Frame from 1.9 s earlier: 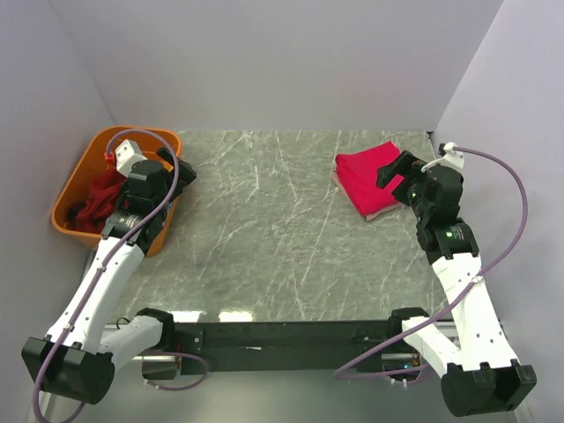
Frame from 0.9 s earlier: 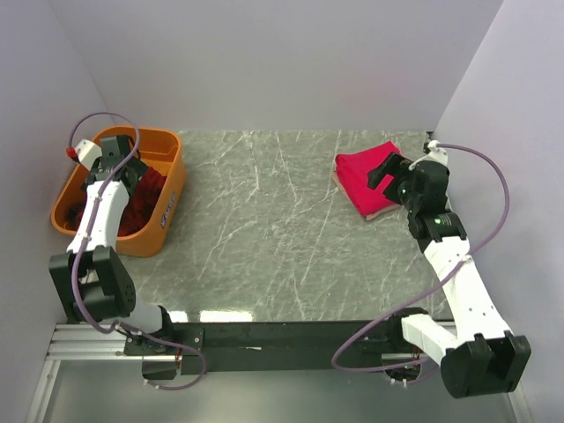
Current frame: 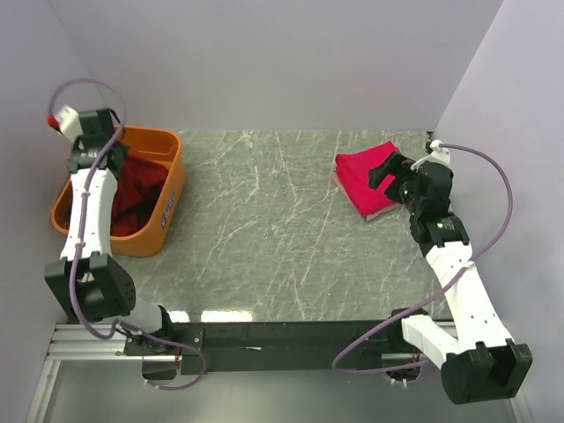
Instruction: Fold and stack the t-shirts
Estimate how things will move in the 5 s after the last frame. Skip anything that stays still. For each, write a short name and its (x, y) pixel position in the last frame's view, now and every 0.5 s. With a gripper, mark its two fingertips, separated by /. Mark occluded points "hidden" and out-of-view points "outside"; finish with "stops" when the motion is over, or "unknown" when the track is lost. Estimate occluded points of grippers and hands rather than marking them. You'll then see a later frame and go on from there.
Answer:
dark red t-shirt: (126, 188) (134, 145) (223, 127) (274, 174) (264, 202) stops
robot's left gripper: (115, 156)/(115, 156) (91, 80)/(91, 80) (219, 40)/(219, 40) (239, 97)/(258, 95) (209, 188)/(234, 175) (238, 196)/(263, 187) (247, 198)/(247, 198) (222, 201)/(222, 201) (210, 218)/(210, 218) (207, 219)/(207, 219) (203, 216)/(203, 216)
robot's right gripper: (371, 171)/(396, 182) (373, 168)/(398, 179) (371, 167)/(396, 176) (385, 171)/(411, 183) (351, 183)/(376, 191) (315, 197)/(339, 201) (310, 187)/(334, 191) (281, 166)/(303, 167) (277, 185)/(295, 185) (278, 190)/(288, 189) (290, 185)/(290, 185)

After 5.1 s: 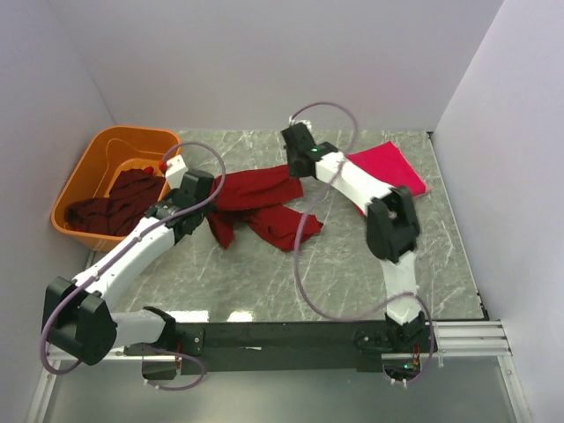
dark red t-shirt: (263, 204) (280, 170) (271, 148) (269, 143) (268, 132) (288, 173) (289, 219) (289, 221) (289, 221) (297, 219) (309, 216)
stack of folded pink and beige t-shirts: (380, 180) (380, 180) (380, 180) (380, 180) (380, 180) (380, 180) (380, 180) (380, 180) (380, 180) (384, 174) (391, 165)
robot's left gripper: (202, 203)/(202, 203) (182, 133)/(182, 133) (143, 76)/(143, 76) (184, 33)/(184, 33) (173, 14)/(173, 14) (242, 207)/(242, 207) (241, 269)/(268, 267) (228, 207)/(255, 198) (229, 182)/(254, 175) (223, 196)/(247, 188) (252, 233)/(276, 226)
robot's right gripper: (298, 172)/(298, 172) (351, 103)/(351, 103) (419, 70)/(419, 70) (381, 41)/(381, 41) (372, 28)/(372, 28) (373, 193)/(373, 193) (364, 252)/(385, 260) (344, 212)/(367, 221) (331, 185)/(351, 195) (332, 190)/(351, 200) (341, 174)/(360, 181)

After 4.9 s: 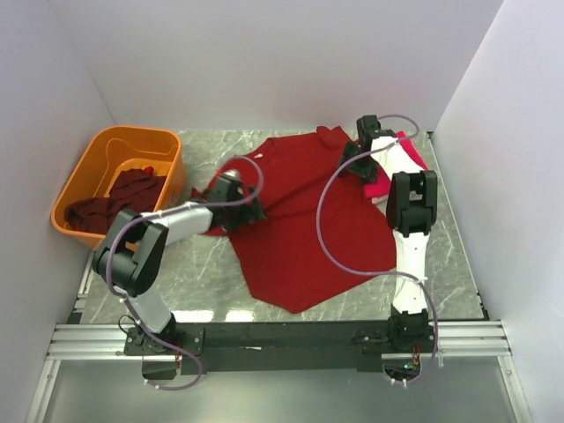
dark red t-shirt: (308, 216) (310, 219) (308, 220) (305, 219) (281, 207) (280, 203) (280, 203) (280, 203) (280, 202) stops
robot's left gripper: (243, 226)/(267, 217) (258, 252)/(284, 250) (254, 190)/(280, 185) (242, 193)/(266, 187) (213, 191)/(236, 180) (217, 183)/(241, 172) (207, 228)/(232, 213) (188, 269)/(211, 249) (202, 264)/(211, 256) (208, 253)/(208, 253) (213, 237)/(213, 237)
robot's right gripper: (341, 177)/(360, 184) (333, 171)/(352, 174) (337, 200)/(360, 207) (338, 218)/(360, 224) (318, 175)/(338, 179) (317, 161)/(338, 164) (336, 206)/(359, 213) (346, 242)/(368, 251) (350, 248)/(366, 257) (358, 252)/(358, 252) (349, 224)/(349, 224)

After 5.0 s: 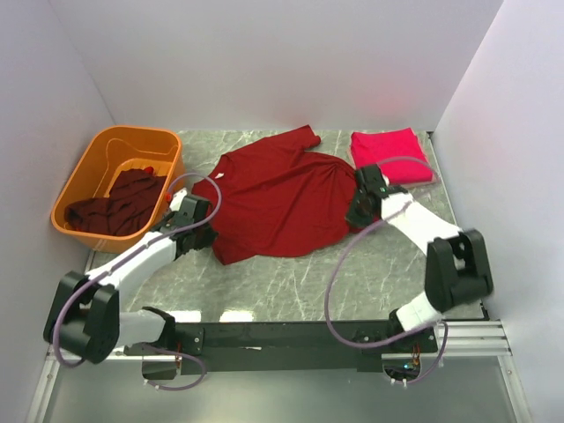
dark red t-shirt: (278, 198) (278, 196) (279, 196) (279, 196) (279, 196) (279, 193) (270, 175) (251, 186) (251, 205) (269, 223) (286, 241)
robot's left gripper: (213, 237)/(213, 237) (215, 231)/(215, 231) (216, 231)/(216, 231) (215, 232)/(215, 232) (213, 232)/(213, 232) (207, 223)/(207, 223) (182, 176)/(182, 176) (103, 116)/(103, 116) (61, 73)/(61, 73) (212, 124)/(212, 124) (241, 147)/(241, 147)
robot's right gripper: (349, 224)/(349, 224) (329, 199)/(341, 202) (345, 219)/(357, 222) (345, 219)/(353, 221) (350, 215)/(350, 215) (358, 204)/(358, 204) (380, 179)/(380, 179) (465, 149)/(465, 149) (506, 134)/(506, 134) (404, 147)/(404, 147) (379, 162)/(379, 162)

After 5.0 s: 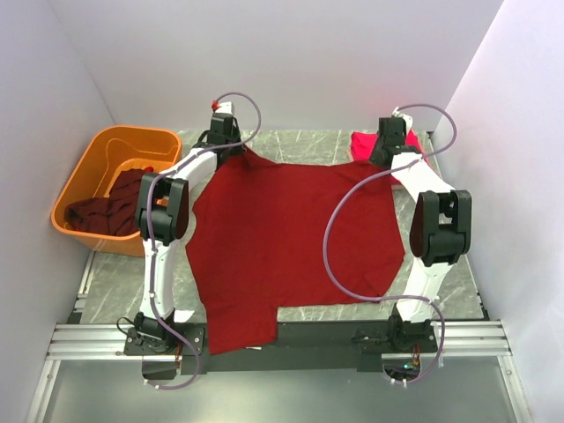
dark red t-shirt: (287, 242) (287, 243) (287, 247) (287, 253) (287, 256) (286, 260) (286, 260) (285, 256) (281, 247) (279, 243) (279, 242)
robot's left gripper: (241, 146)/(241, 146) (238, 155)/(238, 155) (235, 184)/(235, 184) (230, 210)/(230, 210) (228, 224)/(228, 224) (216, 256)/(242, 242) (223, 210)/(248, 195) (219, 207)/(242, 195) (217, 196)/(241, 185) (218, 190)/(242, 180) (209, 223)/(235, 209)
robot's right gripper: (379, 160)/(379, 160) (380, 163)/(380, 163) (386, 170)/(386, 170) (390, 173)/(390, 173) (390, 175)/(390, 175) (389, 213)/(405, 221) (361, 200)/(379, 210) (355, 204)/(373, 213) (357, 191)/(376, 199) (358, 190)/(376, 197) (348, 214)/(370, 220)

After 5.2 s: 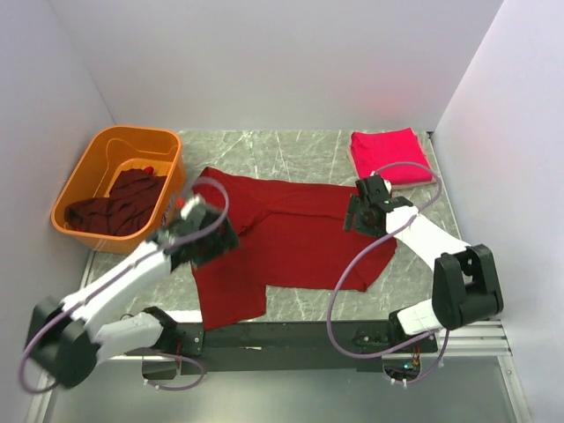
robot's left gripper: (213, 258)/(240, 244) (211, 328)/(235, 317) (211, 320)/(223, 313) (221, 310)/(221, 310) (227, 298)/(227, 298) (227, 298)/(227, 298) (224, 299)/(224, 299) (223, 298)/(223, 298) (221, 297)/(221, 297) stops
robot's right gripper: (349, 229)/(371, 235) (349, 226)/(371, 231) (348, 226)/(369, 231) (354, 250)/(374, 256) (352, 269)/(370, 273) (368, 269)/(383, 275) (374, 267)/(389, 275) (395, 271)/(402, 280) (390, 262)/(396, 272) (389, 268)/(396, 277) (393, 270)/(393, 270)

